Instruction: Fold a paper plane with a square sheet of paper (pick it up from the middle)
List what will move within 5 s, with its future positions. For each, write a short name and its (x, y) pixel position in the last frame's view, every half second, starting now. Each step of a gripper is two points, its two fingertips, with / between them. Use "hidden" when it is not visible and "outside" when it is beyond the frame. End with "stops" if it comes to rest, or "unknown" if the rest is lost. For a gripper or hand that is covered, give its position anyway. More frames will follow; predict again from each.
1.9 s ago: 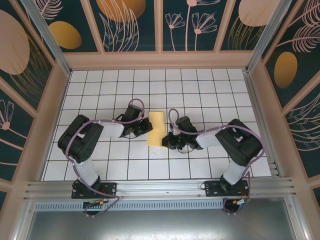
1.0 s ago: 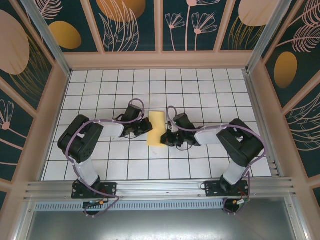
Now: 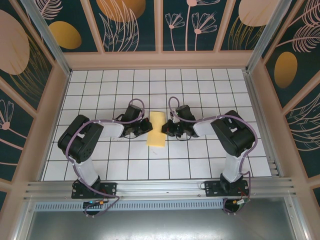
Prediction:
robot's right gripper: (161, 131)/(161, 131) (162, 126)/(162, 126) (160, 118)/(160, 118) (163, 121)/(163, 121) (164, 122)/(164, 122) (164, 118)/(164, 118) (164, 115)/(164, 115) (165, 115)/(165, 115) (164, 112)/(164, 112) (164, 115)/(164, 115) (164, 112)/(164, 112)

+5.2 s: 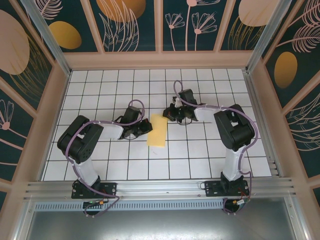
robot's right gripper: (162, 116)/(162, 116) (162, 124)/(162, 124) (163, 113)/(163, 113) (162, 119)/(162, 119) (164, 115)/(164, 115) (163, 116)/(163, 116) (163, 136)/(163, 136) (162, 134)/(162, 134) (163, 142)/(163, 142) (161, 145)/(161, 145) (163, 139)/(164, 140)

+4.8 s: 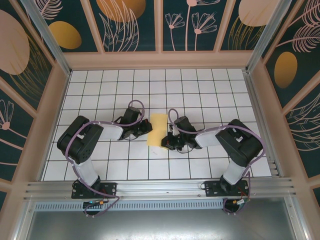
robot's left gripper: (151, 129)/(151, 129) (144, 126)/(148, 125) (140, 132)/(145, 129) (140, 131)/(145, 129) (141, 133)/(146, 130) (141, 133)/(147, 130) (141, 134)/(147, 130) (141, 134)/(147, 130) (142, 134)/(147, 130) (143, 133)/(149, 130) (144, 133)/(150, 130)
robot's right gripper: (161, 145)/(161, 145) (166, 124)/(173, 127) (160, 128)/(166, 131) (157, 129)/(163, 132) stops

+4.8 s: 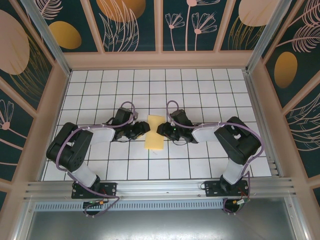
robot's left gripper: (144, 133)/(150, 130) (145, 133)/(150, 130) (147, 134)/(152, 131) (148, 133)/(152, 130) (149, 132)/(152, 129) (151, 130)/(152, 129) stops
robot's right gripper: (158, 131)/(163, 134) (158, 131)/(163, 134) (158, 131)/(163, 134) (158, 131)/(163, 134) (161, 132)/(166, 135) (156, 131)/(163, 131) (145, 147)/(152, 141) (147, 146)/(154, 140) stops

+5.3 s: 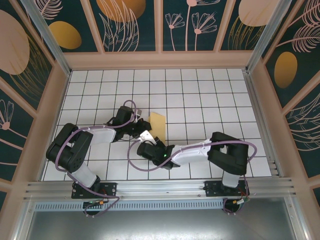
robot's left gripper: (152, 129)/(152, 129) (152, 129)/(152, 128) (152, 129)/(152, 128) (149, 129)/(151, 128) (134, 129)/(138, 127) (140, 138)/(142, 137) (146, 138)/(148, 137) (148, 139)/(149, 138) (147, 141)/(147, 141) stops
robot's right gripper: (147, 145)/(154, 140) (146, 142)/(153, 136) (147, 144)/(154, 139) (151, 141)/(152, 141) (150, 134)/(150, 134) (154, 137)/(154, 137) (154, 137)/(154, 137) (153, 136)/(153, 136) (155, 135)/(155, 135) (161, 134)/(161, 134) (161, 134)/(161, 134)

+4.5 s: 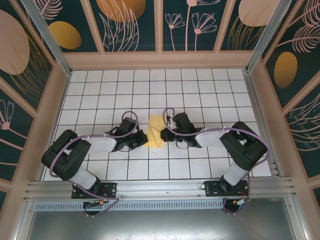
robot's left gripper: (146, 140)/(147, 140) (146, 140)/(147, 140) (146, 140)/(147, 140) (146, 140)/(147, 140) (146, 140)/(147, 140) (146, 140)/(147, 140) (146, 140)/(147, 140) (146, 140)/(147, 140) (146, 140)/(147, 140) (145, 140)/(146, 139) (149, 128)/(149, 128)

